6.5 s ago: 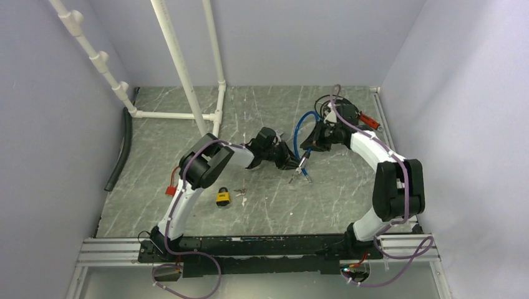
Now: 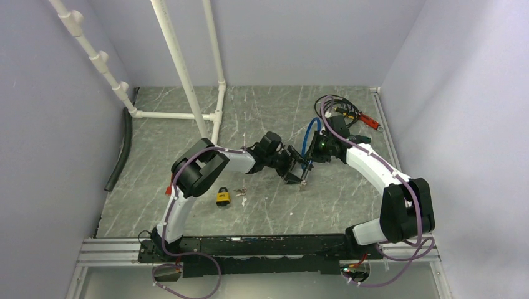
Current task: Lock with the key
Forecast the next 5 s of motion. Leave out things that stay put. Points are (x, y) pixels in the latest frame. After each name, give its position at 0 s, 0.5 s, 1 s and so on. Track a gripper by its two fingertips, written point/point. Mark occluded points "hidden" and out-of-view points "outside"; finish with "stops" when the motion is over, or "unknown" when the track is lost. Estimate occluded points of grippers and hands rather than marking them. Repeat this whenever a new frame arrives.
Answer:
small silver keys: (303, 185) (306, 185) (308, 186) (311, 186) (313, 187) (315, 187) (318, 188) (320, 188) (323, 189) stops
robot's left gripper: (305, 182)/(313, 168) (297, 179)/(306, 160) (293, 159)/(302, 148) (286, 166)/(295, 169) (283, 163)/(285, 177) (296, 154)/(294, 167) (301, 161)/(296, 172) (304, 165)/(304, 165) (304, 170)/(304, 170) (311, 171)/(311, 171) (313, 170)/(313, 170)
robot's right gripper: (305, 157)/(307, 158) (305, 155)/(307, 156) (306, 155)/(308, 156) (305, 156)/(307, 157) (306, 158)/(308, 159) (308, 159)/(309, 159) (308, 158)/(310, 159) (308, 157)/(310, 158) (307, 155)/(308, 155) (308, 160)/(313, 161) (308, 157)/(318, 163)

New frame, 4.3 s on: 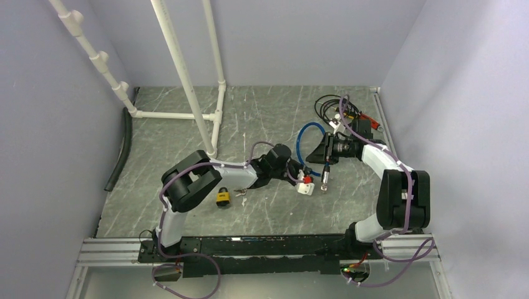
blue cable lock: (313, 154) (315, 152) (316, 149) (318, 146) (320, 143) (321, 140) (323, 137) (325, 134) (326, 131) (328, 128) (329, 125)
small silver keys: (324, 189) (325, 186) (325, 184) (326, 181) (327, 178) (327, 176) (328, 173) (329, 170) (330, 168) (330, 165) (331, 162)
robot's left gripper: (310, 171)/(310, 171) (313, 170)/(313, 170) (314, 171)/(314, 171) (313, 171)/(313, 171) (315, 167)/(315, 167) (315, 166)/(315, 166) (317, 161)/(317, 161) (318, 157)/(318, 157) (316, 157)/(316, 157) (316, 155)/(316, 155) (319, 146)/(318, 152)
robot's right gripper: (307, 159)/(309, 160) (309, 158)/(317, 162) (309, 161)/(321, 168) (307, 163)/(315, 169) (311, 166)/(316, 168) (310, 163)/(319, 167) (316, 159)/(321, 161) (320, 155)/(326, 158) (316, 162)/(322, 164) (316, 159)/(319, 160) (318, 150)/(320, 151)

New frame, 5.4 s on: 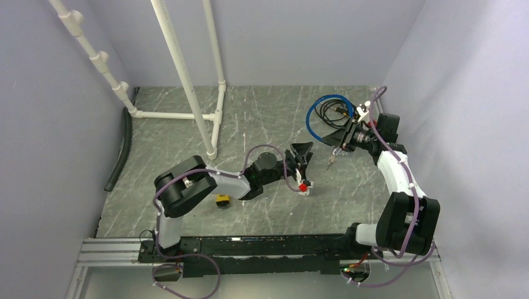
robot's left gripper: (313, 144)/(312, 152) (283, 106)/(291, 124) (295, 123)/(299, 134) (315, 127)/(318, 135) (311, 129)/(320, 146) (317, 139)/(323, 153) (327, 145)/(331, 155) (321, 147)/(326, 159) (329, 148)/(333, 160) (327, 149)/(330, 156) (328, 155)/(328, 155)
robot's right gripper: (323, 138)/(325, 140) (326, 122)/(328, 123) (324, 116)/(326, 117) (327, 111)/(328, 112) (325, 113)/(328, 116) (327, 129)/(330, 132) (327, 130)/(331, 133) (328, 129)/(331, 133) (326, 132)/(330, 135) stops

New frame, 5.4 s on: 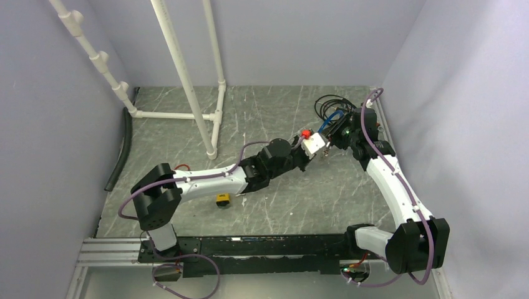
robot's left gripper: (320, 147)/(320, 149) (325, 149)/(329, 160) (324, 152)/(326, 156) (326, 152)/(326, 152) (321, 147)/(321, 147) (322, 154)/(322, 154) (321, 177)/(321, 177) (302, 148)/(308, 160) (292, 142)/(296, 159) (312, 135)/(315, 146) (326, 151)/(329, 156)
robot's right gripper: (323, 131)/(327, 134) (325, 133)/(329, 137) (325, 134)/(329, 137) (326, 132)/(330, 136) (321, 124)/(324, 128) (319, 130)/(323, 133) (334, 112)/(338, 115) (327, 117)/(330, 119) (316, 128)/(319, 129) (320, 120)/(323, 122) (320, 116)/(322, 118)

